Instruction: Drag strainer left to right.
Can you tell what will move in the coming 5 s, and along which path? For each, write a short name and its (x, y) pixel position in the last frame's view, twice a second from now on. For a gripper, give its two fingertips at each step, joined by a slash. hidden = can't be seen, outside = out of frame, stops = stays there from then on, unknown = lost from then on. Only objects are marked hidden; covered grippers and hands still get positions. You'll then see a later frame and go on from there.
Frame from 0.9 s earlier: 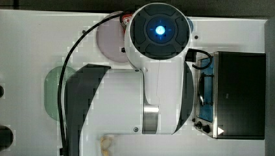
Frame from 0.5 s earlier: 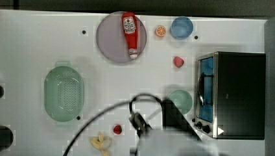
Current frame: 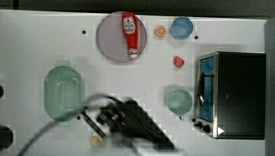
green oval strainer: (64, 93) (64, 93) (64, 93) (64, 93) (64, 93) (64, 93) (70, 91) (82, 92) (101, 91) (124, 91) (141, 91)
gripper: (145, 141)/(120, 112) (85, 113)/(70, 92) (51, 113)/(43, 93) (54, 102)/(52, 83) (68, 102)/(67, 84) (78, 101)/(78, 84) (82, 95)/(82, 78) (95, 103)/(97, 86) (109, 101)/(111, 84) (136, 97)/(138, 80) (152, 98)/(154, 81)

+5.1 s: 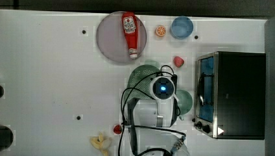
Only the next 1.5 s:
green oval strainer: (145, 91) (153, 95) stops
gripper: (156, 98)/(158, 81) (164, 103)/(166, 86) (156, 103)/(153, 85) (153, 101)/(146, 78)

